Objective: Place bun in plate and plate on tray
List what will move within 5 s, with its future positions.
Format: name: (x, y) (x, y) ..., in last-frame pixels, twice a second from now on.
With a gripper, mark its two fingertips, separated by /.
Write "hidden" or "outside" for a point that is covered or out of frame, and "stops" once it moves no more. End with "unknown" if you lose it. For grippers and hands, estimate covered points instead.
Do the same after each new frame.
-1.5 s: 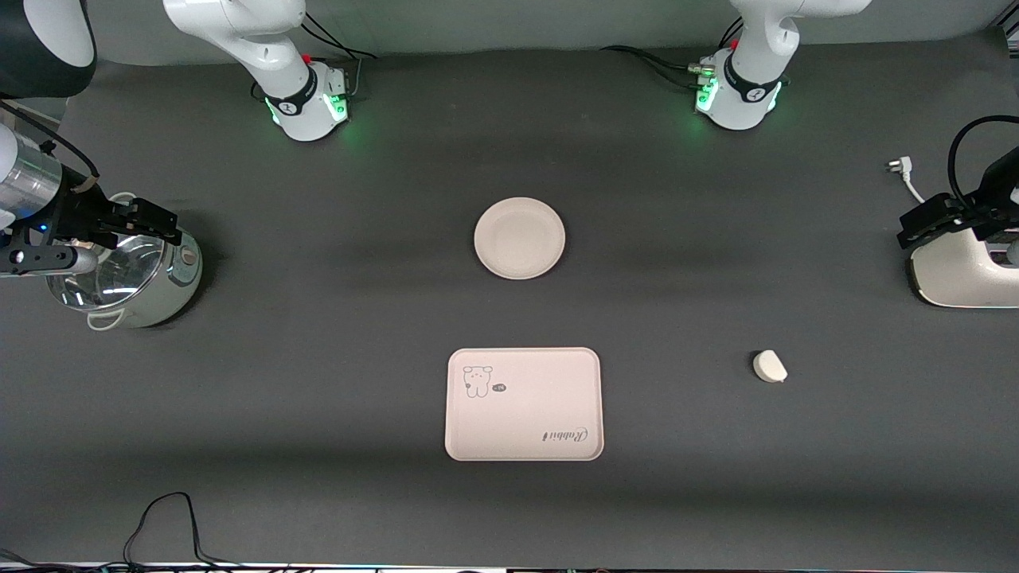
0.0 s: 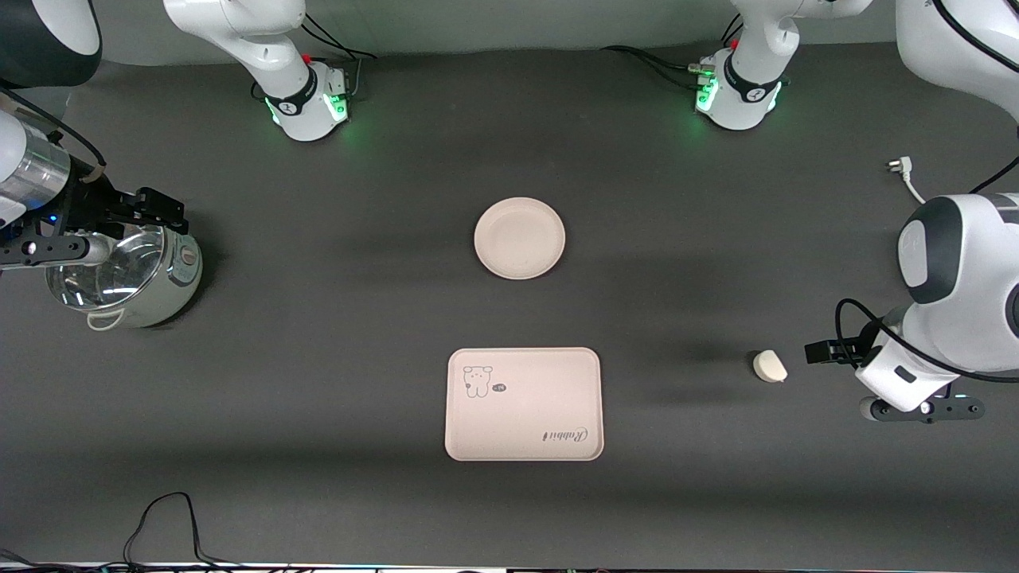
white bun: (769, 366) (769, 366) (769, 366) (769, 366) (773, 362) (820, 311) (867, 261) (892, 234) hidden hidden hidden
robot's left gripper: (822, 354)/(883, 350) (758, 384)/(805, 381) (754, 375)/(797, 371) (750, 370)/(787, 365) (760, 368)/(771, 367) (770, 373)/(775, 373) (832, 303)/(840, 303) (883, 211)/(894, 209) (719, 215)/(730, 213) (591, 235)/(601, 232) (532, 250)/(541, 246)
robot's right gripper: (125, 234)/(184, 230) (133, 235)/(191, 231) (134, 236)/(192, 231) (138, 236)/(195, 231) (139, 237)/(197, 232) (140, 238)/(197, 232) (165, 236)/(220, 232) (215, 249)/(265, 245) (262, 253)/(312, 248) (277, 261)/(326, 257) (298, 266)/(345, 261)

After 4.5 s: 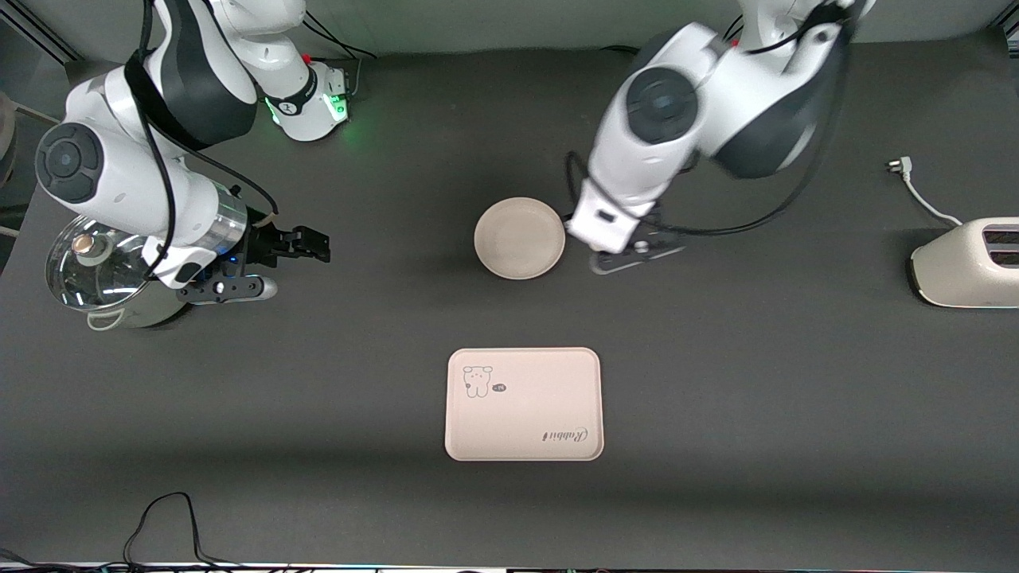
robot's left gripper: (591, 235)/(601, 232) (532, 250)/(541, 246) (511, 232)/(520, 229) (503, 234)/(533, 222) (514, 261)/(552, 243) (637, 331)/(686, 311) (825, 338)/(882, 319) (866, 287)/(928, 266) (886, 269)/(946, 249) (874, 267)/(935, 249) (870, 266)/(931, 249)
robot's right gripper: (277, 261)/(326, 257) (298, 266)/(345, 261) (312, 269)/(359, 263) (316, 273)/(362, 267) (334, 273)/(380, 265) (412, 264)/(455, 258) (443, 261)/(484, 256) (453, 255)/(492, 251) (458, 250)/(493, 248) (465, 250)/(488, 248) (475, 249)/(481, 249)

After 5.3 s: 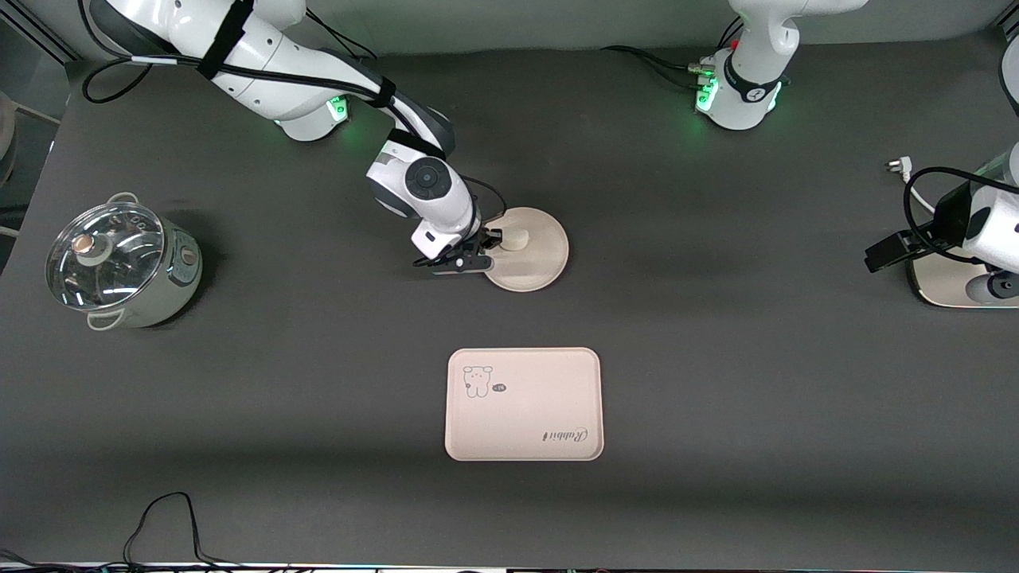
white bun: (514, 239) (532, 234) (552, 236) (547, 285) (510, 360) (509, 385) stops
round beige plate: (524, 250) (540, 246) (562, 247) (559, 299) (521, 375) (519, 398) stops
robot's right gripper: (479, 252)/(482, 251) (492, 252)/(494, 252) (512, 241)/(514, 241) (504, 289)/(506, 289) (462, 374)/(464, 374) (474, 389)/(475, 390) (471, 389)/(473, 389) (467, 394)/(486, 397) (420, 375)/(466, 377) (272, 340)/(328, 339) (134, 248)/(188, 250)

